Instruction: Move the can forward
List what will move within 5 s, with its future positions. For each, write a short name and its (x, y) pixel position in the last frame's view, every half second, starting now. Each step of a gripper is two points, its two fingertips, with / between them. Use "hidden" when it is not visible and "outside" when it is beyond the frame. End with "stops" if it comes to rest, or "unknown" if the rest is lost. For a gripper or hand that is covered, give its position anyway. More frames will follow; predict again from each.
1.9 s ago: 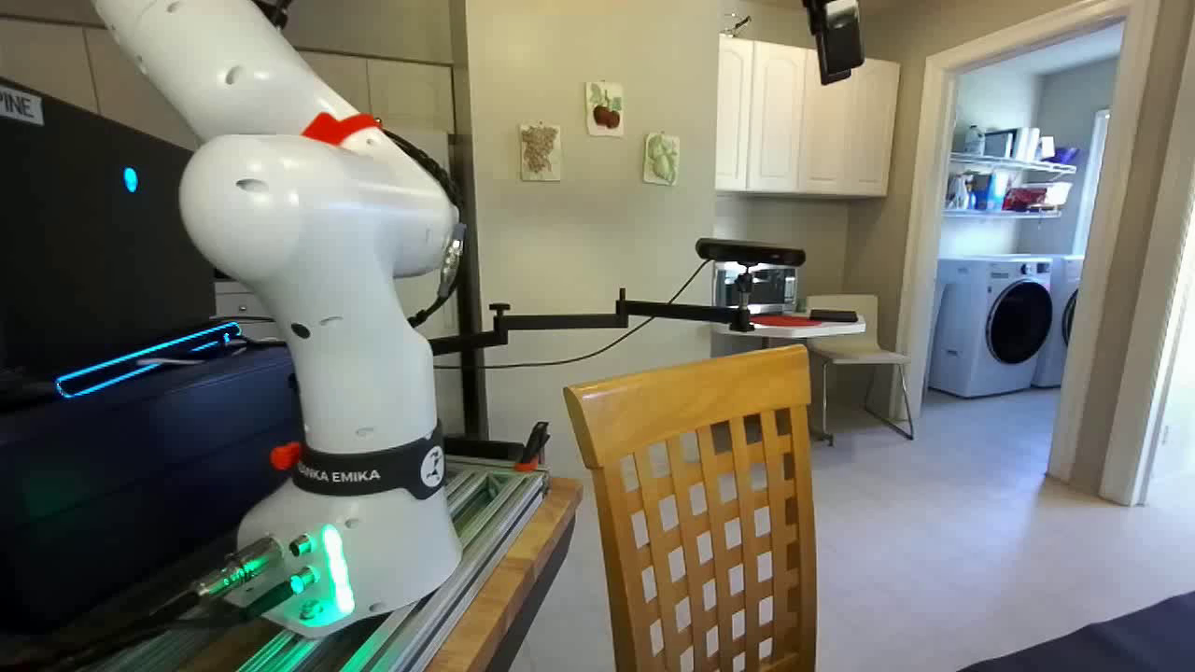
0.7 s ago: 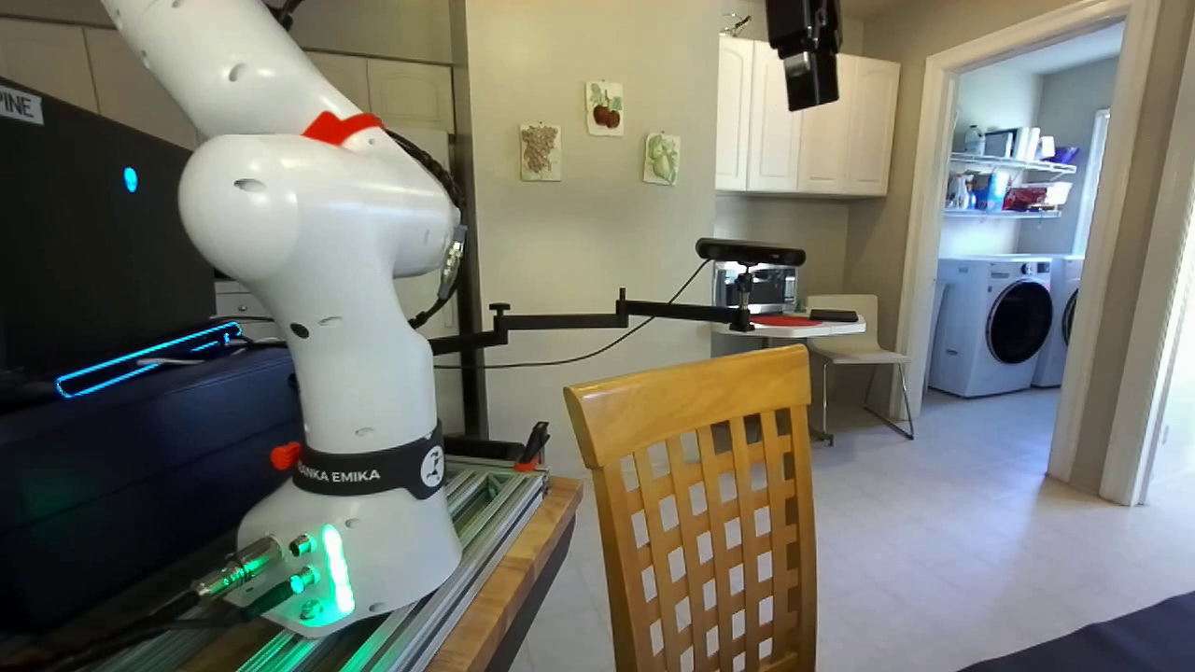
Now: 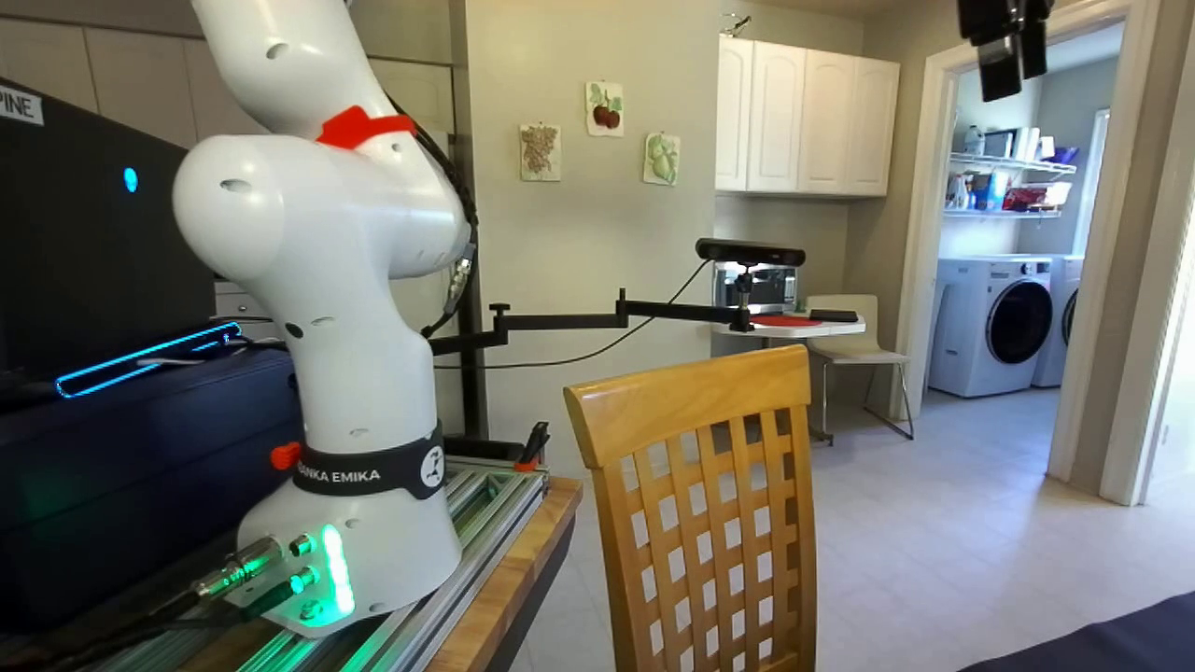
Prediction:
black robot gripper: (1001, 97)/(1033, 75) (1151, 55)/(1183, 29) outside outside outside outside outside outside outside outside outside

